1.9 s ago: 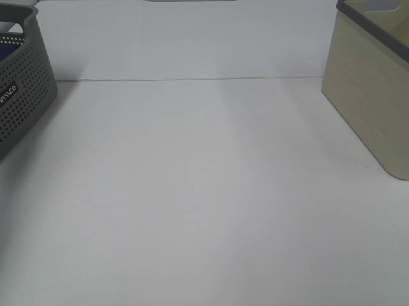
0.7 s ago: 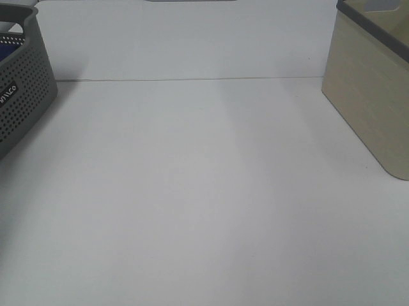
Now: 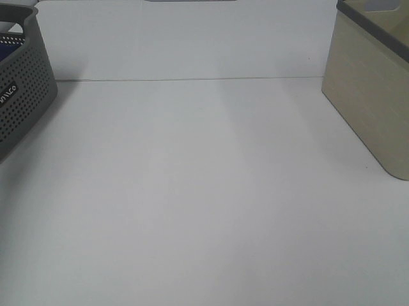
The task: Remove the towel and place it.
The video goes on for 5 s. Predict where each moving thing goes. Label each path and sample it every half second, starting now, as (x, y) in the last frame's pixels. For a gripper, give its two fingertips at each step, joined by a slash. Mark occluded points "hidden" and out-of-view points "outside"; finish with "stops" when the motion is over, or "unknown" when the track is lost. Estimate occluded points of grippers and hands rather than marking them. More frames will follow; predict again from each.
blue towel: (6, 52) (2, 57) hidden (7, 67) (31, 58) (69, 58) (75, 59) (76, 59) (87, 58) (91, 65) (93, 65)
right gripper: outside outside outside outside (279, 86)/(305, 60) (184, 75)/(210, 58) (143, 91)/(170, 75) (120, 113)/(148, 95) (112, 124)/(140, 104) (123, 116)/(131, 111) (134, 110)/(140, 106)

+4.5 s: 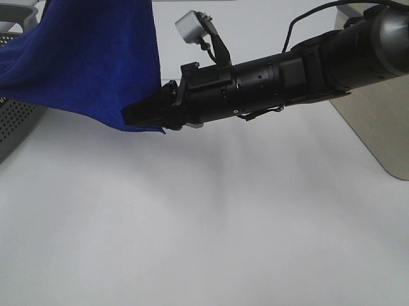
blue towel: (91, 65) (93, 65) (105, 62) (151, 66) (194, 89) (191, 76) (190, 65) (200, 67) (166, 61) (176, 51) (182, 48)
right gripper: (123, 117)/(130, 112) (133, 111)/(139, 106) (161, 100)/(165, 95) (210, 83)/(212, 76) outside outside outside outside outside outside outside

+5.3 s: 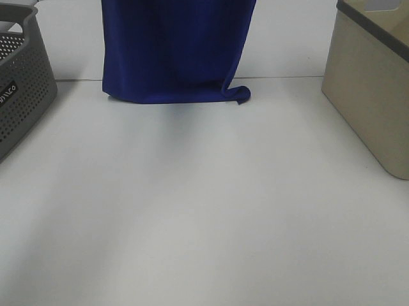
blue towel: (176, 51) (174, 55) (181, 65) (185, 76) (194, 123) (189, 188) (180, 211) (177, 218) stops
left gripper: outside outside outside outside (28, 97)/(36, 89) (10, 242)/(18, 234) outside outside outside outside outside
right gripper: outside outside outside outside (344, 131)/(352, 139) (353, 241)/(362, 249) outside outside outside outside outside

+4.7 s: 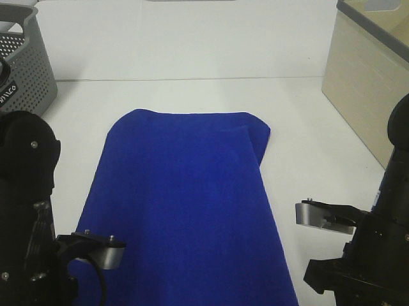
left gripper: outside outside outside outside (45, 119)/(79, 119) (66, 118)/(97, 119) (83, 120)/(112, 121) (85, 125)/(114, 126) (92, 126)/(120, 128) (114, 125)/(139, 128) (130, 117)/(147, 118)
right gripper: outside outside outside outside (301, 81)/(331, 92) (288, 96)/(316, 105) (278, 113)/(303, 121) (275, 125)/(299, 133) (271, 126)/(295, 133) (257, 128)/(278, 133) (254, 117)/(268, 118)

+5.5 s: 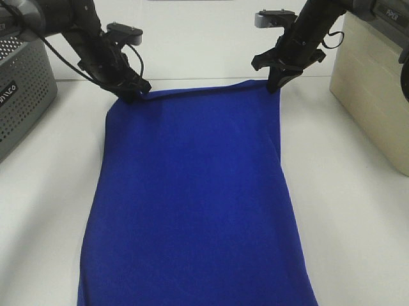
blue towel: (193, 205) (203, 195) (204, 199) (204, 198) (204, 201) stops
left gripper: (130, 101)/(135, 99) (140, 72)/(147, 69) (147, 76)/(154, 73) (151, 78)/(158, 76) (152, 88)/(158, 86) (152, 84)/(158, 82) (149, 81)/(156, 76) (131, 86)/(147, 79) (109, 68)/(132, 70) outside outside
right gripper: (270, 91)/(273, 91) (266, 64)/(271, 66) (252, 64)/(263, 72) (246, 60)/(256, 64) (243, 71)/(251, 74) (243, 72)/(254, 77) (244, 72)/(257, 80) (247, 70)/(260, 79) (262, 62)/(282, 59) outside outside

